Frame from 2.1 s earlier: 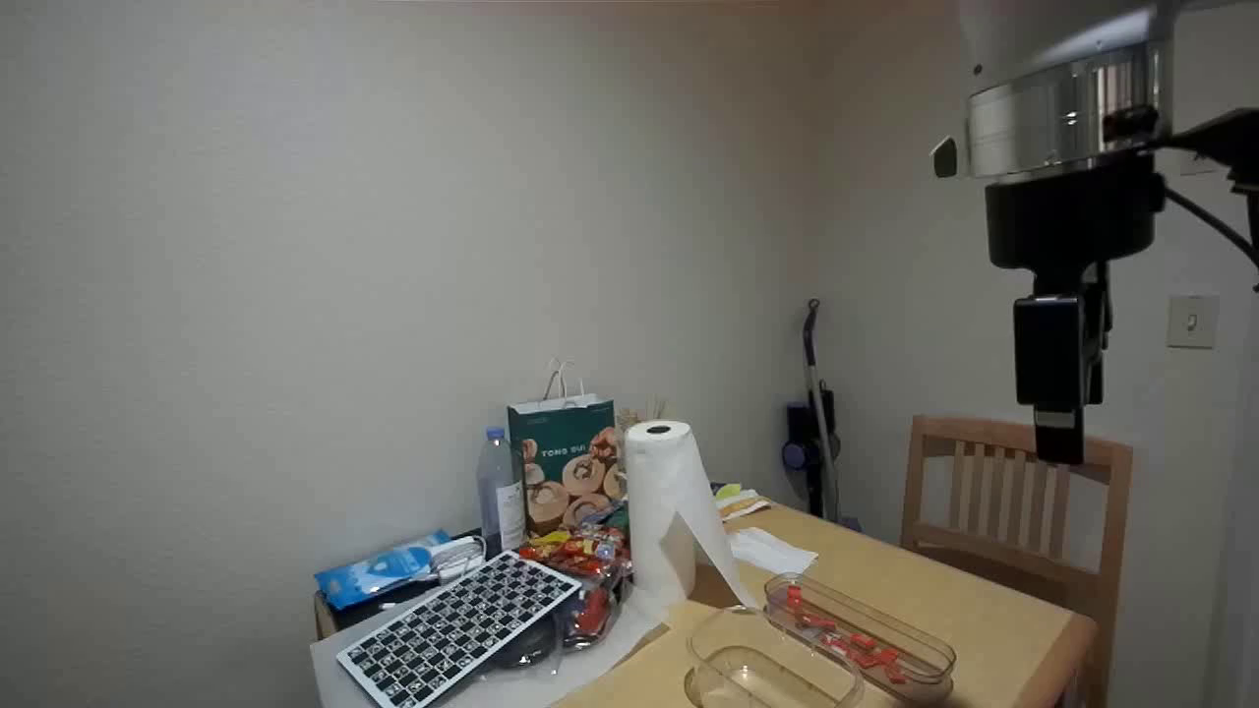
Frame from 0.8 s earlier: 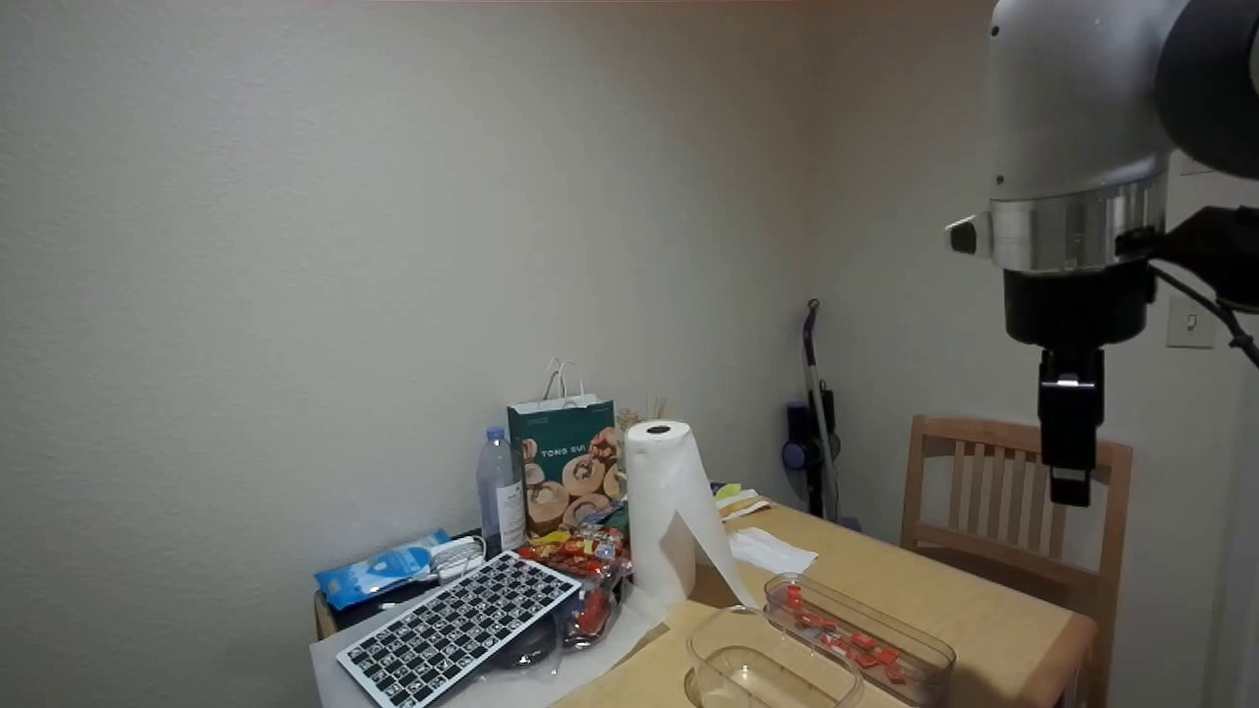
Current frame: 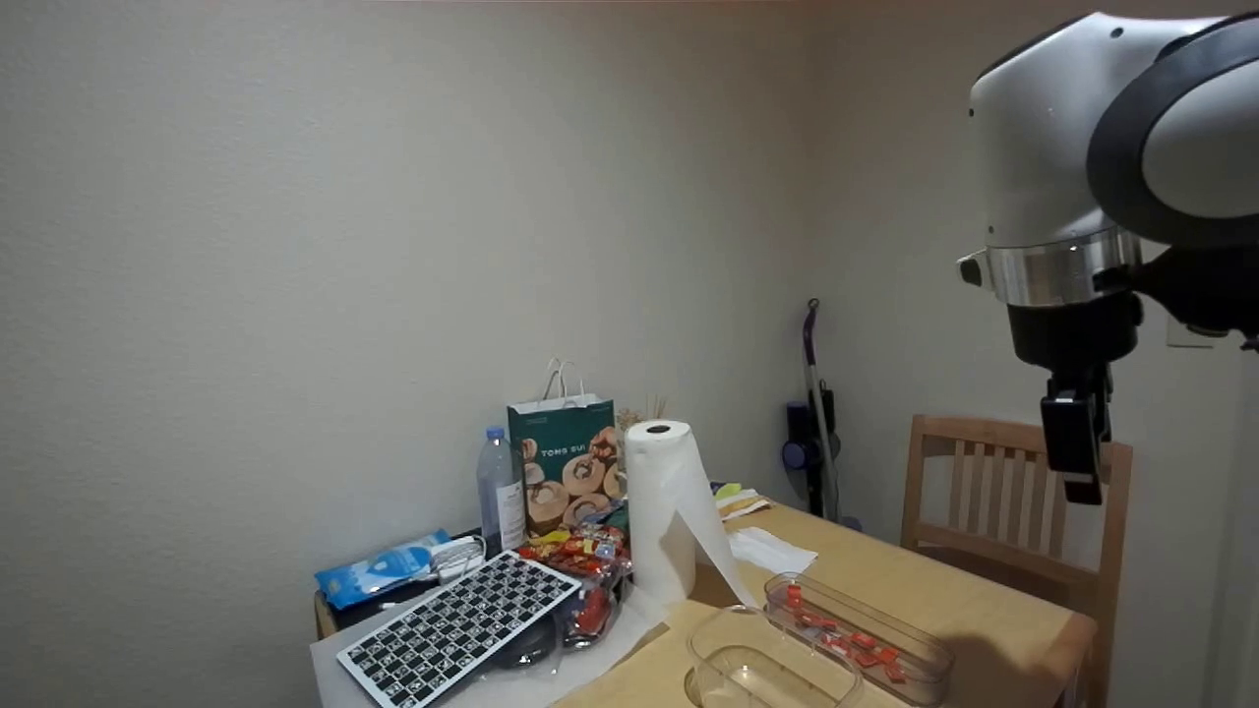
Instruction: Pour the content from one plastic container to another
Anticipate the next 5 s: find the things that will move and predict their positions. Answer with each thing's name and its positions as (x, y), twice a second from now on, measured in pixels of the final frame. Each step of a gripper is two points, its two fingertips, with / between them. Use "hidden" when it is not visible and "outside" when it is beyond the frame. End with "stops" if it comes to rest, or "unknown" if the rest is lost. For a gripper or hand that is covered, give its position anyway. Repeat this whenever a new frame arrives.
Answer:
gripper: (1097, 442)/(1085, 499) (1031, 518)/(1029, 564) (1033, 549)/(1033, 597) (1001, 570)/(1008, 617) (964, 585)/(974, 632) (973, 568)/(960, 611) (961, 561)/(940, 603) (892, 572)/(876, 612) (871, 580)/(856, 620) (904, 623)/(890, 644) (908, 639)/(906, 642)

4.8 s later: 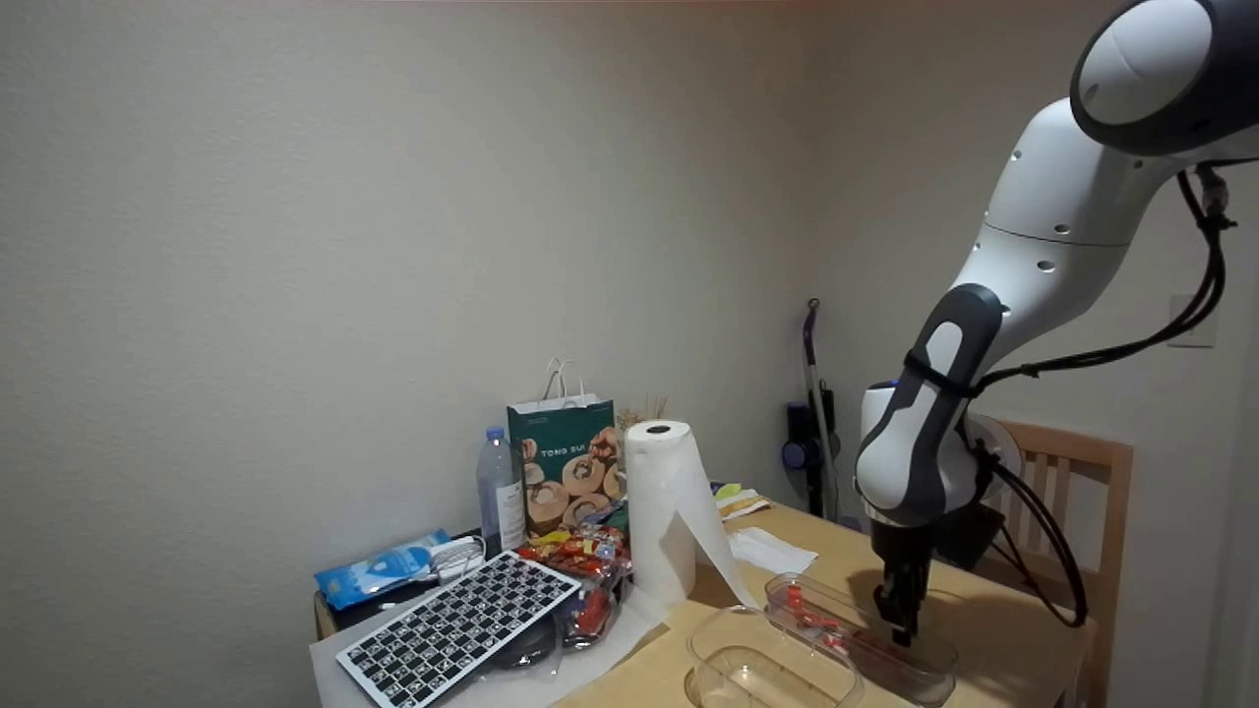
long clear plastic container with red pieces: (860, 637) (838, 616) (802, 556) (754, 514) (713, 532) (703, 551) (657, 561) (661, 544) (671, 481) (664, 467) (673, 519)
gripper: (910, 635)/(903, 645) (894, 622)/(893, 624) (833, 542)/(831, 544) (799, 507)/(797, 510) (759, 526)/(757, 529) (755, 543)/(753, 546) (702, 560)/(701, 563) (706, 544)/(704, 547) (719, 472)/(717, 475) (708, 452)/(706, 455) (709, 494)/(708, 497)

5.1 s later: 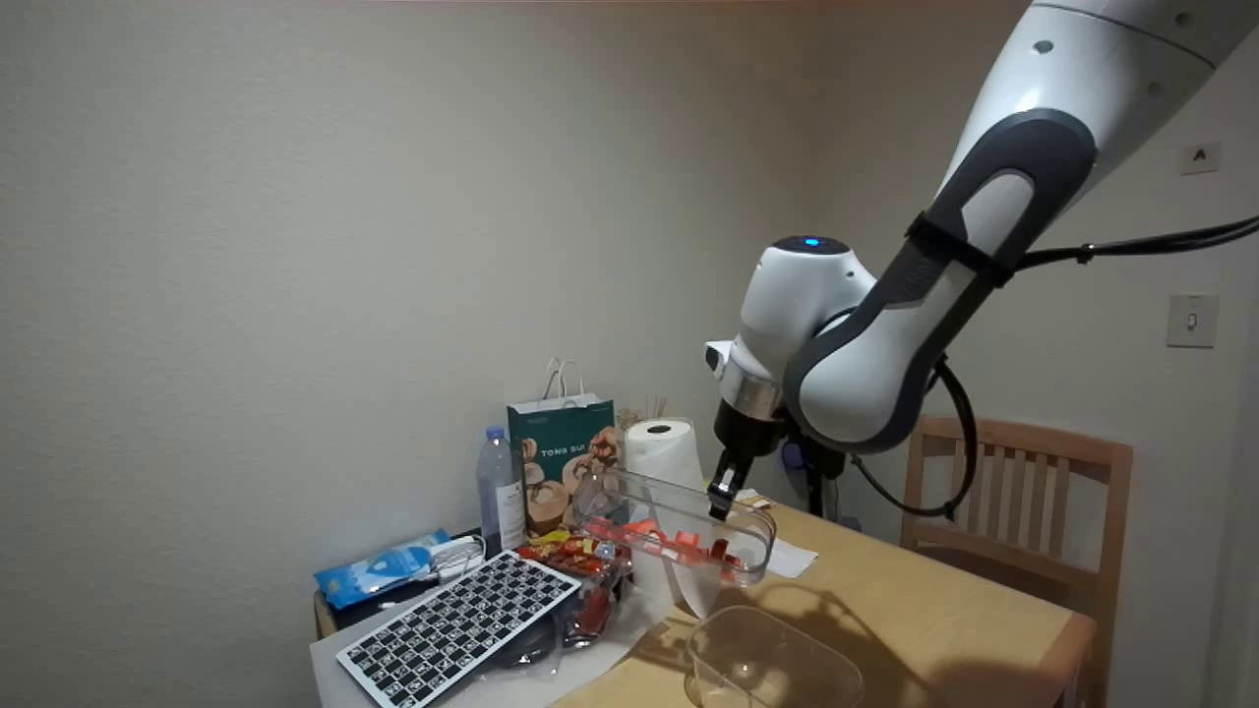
long clear plastic container with red pieces: (675, 527) (694, 548) (721, 538) (815, 563) (834, 568) stops
gripper: (717, 510)/(716, 513) (737, 535)/(735, 538) (725, 495)/(724, 498) (724, 487)/(723, 490) (740, 487)/(738, 501) (851, 470)/(859, 510) (893, 479)/(906, 534) (880, 481)/(898, 532) (875, 487)/(894, 537) (850, 537)/(869, 588) (865, 578)/(888, 630)

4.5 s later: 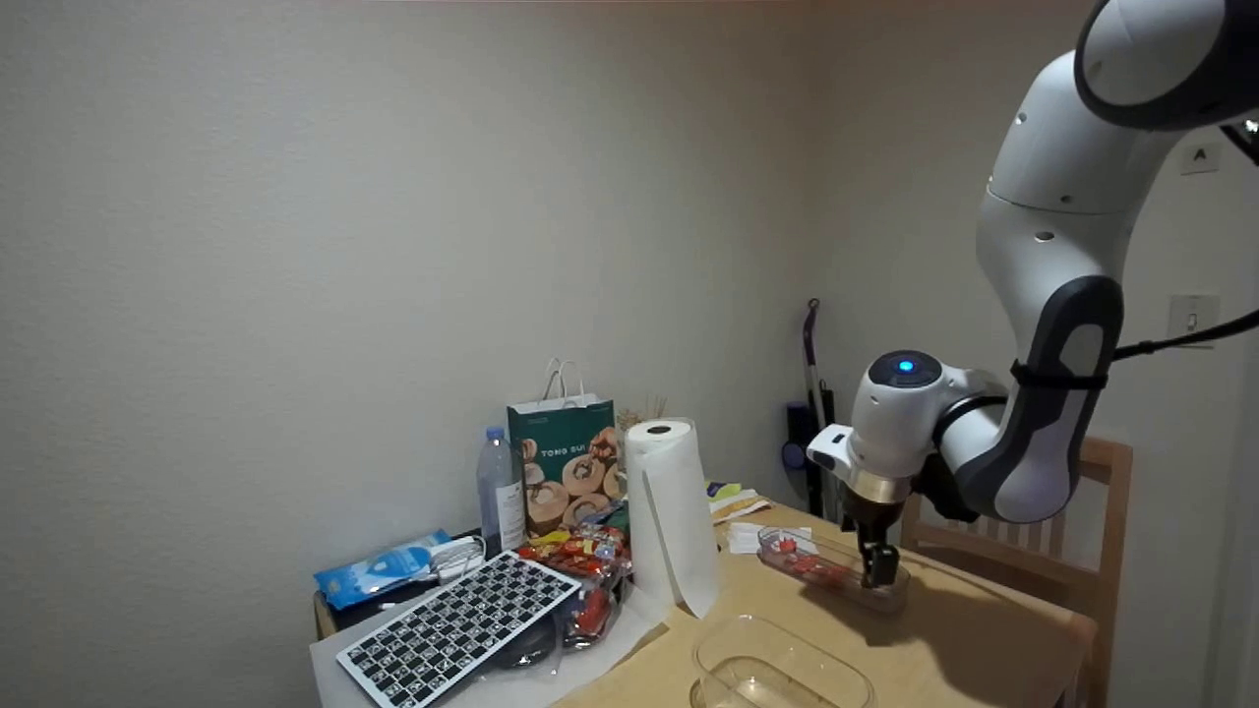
gripper: (849, 532)/(868, 583) (866, 581)/(889, 633) (860, 563)/(880, 613) (863, 601)/(883, 649) (858, 593)/(869, 623) (899, 614)/(902, 621) (918, 628)/(919, 632) (918, 597)/(921, 618) (966, 526)/(951, 564) (990, 528)/(969, 566) (936, 539)/(908, 572)

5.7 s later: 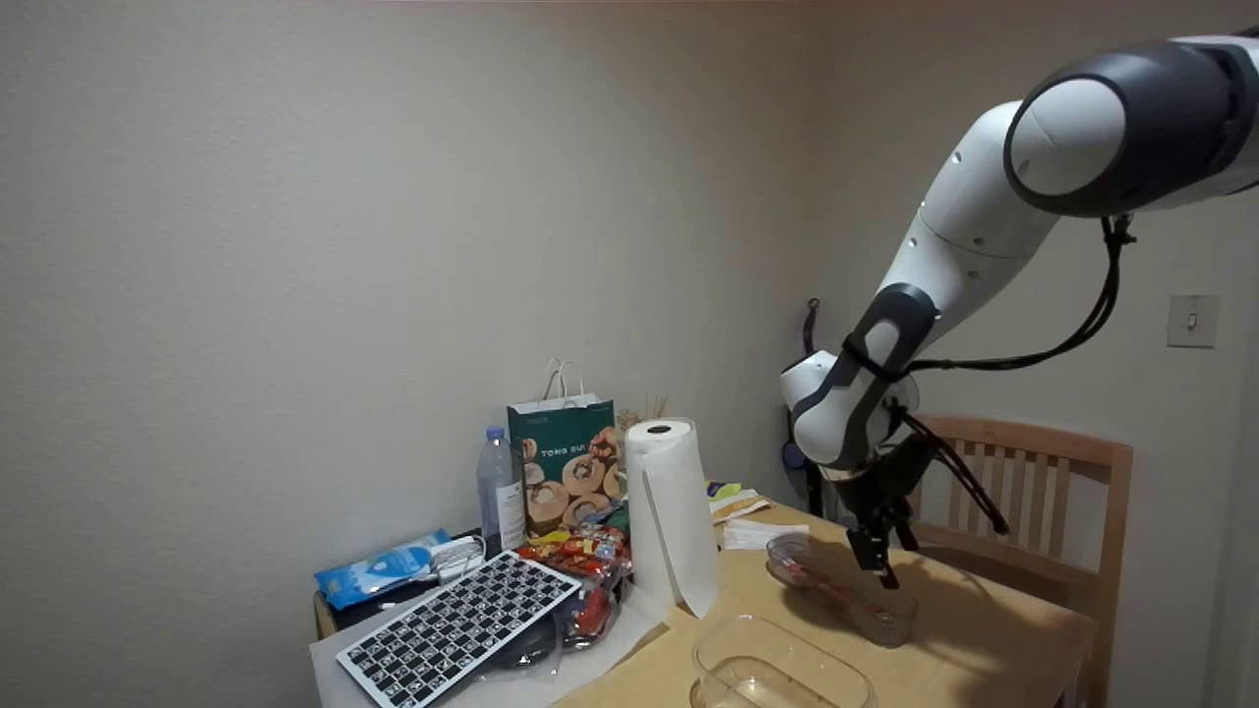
long clear plastic container with red pieces: (842, 588) (844, 586) (848, 584) (852, 583) (854, 582) (852, 583) (855, 557) (859, 517) (861, 496) (845, 498) (835, 501)
gripper: (914, 551)/(895, 586) (904, 563)/(892, 591) (905, 579)/(901, 589) (909, 579)/(906, 585) (912, 582)/(903, 601) (911, 597)/(909, 602) (909, 576)/(907, 579) (913, 503)/(911, 505) (912, 474)/(910, 476) (892, 479)/(891, 482) (883, 474)/(882, 476)

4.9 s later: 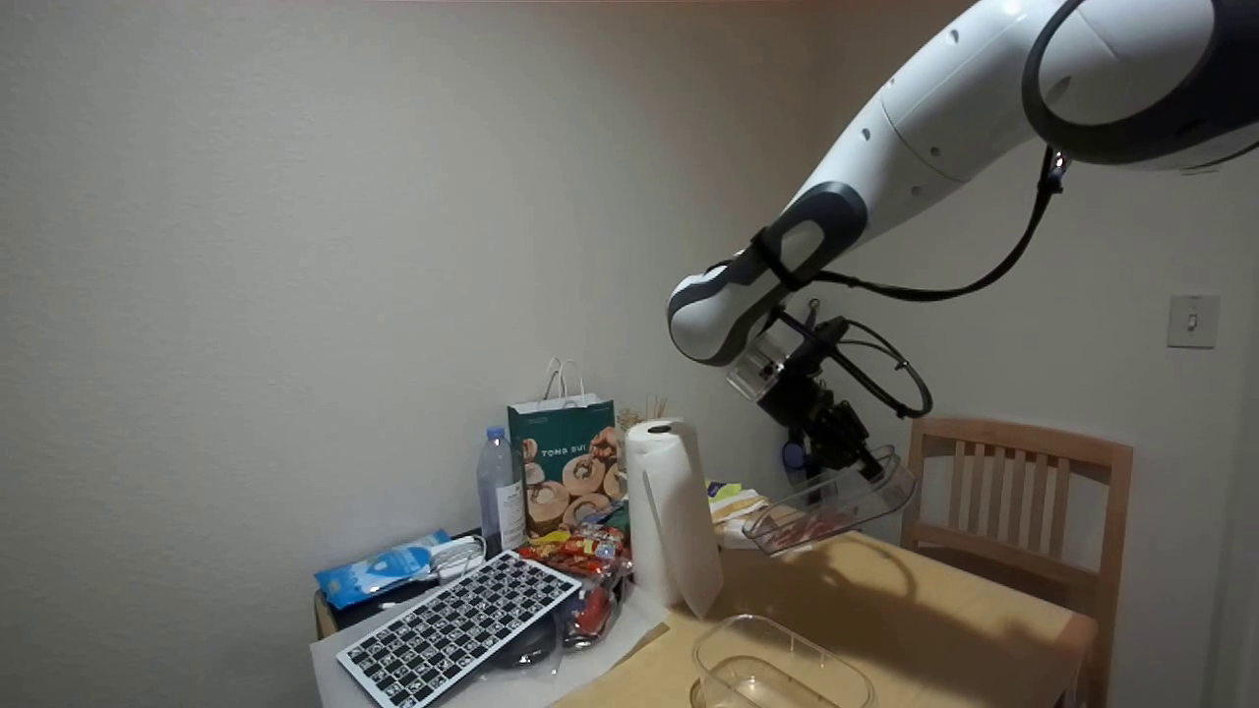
long clear plastic container with red pieces: (830, 501) (844, 500) (842, 501) (866, 492) (868, 499) (872, 513) (879, 538) (886, 562) (882, 572) (850, 541) (836, 519)
gripper: (882, 475)/(881, 478) (902, 465)/(901, 467) (896, 466)/(895, 468) (918, 445)/(918, 448) (917, 443)/(918, 445) (919, 452)/(920, 454) (935, 455)/(937, 458) (930, 474)/(933, 476) (891, 501)/(893, 504) (858, 472)/(861, 475) (828, 435)/(832, 438)

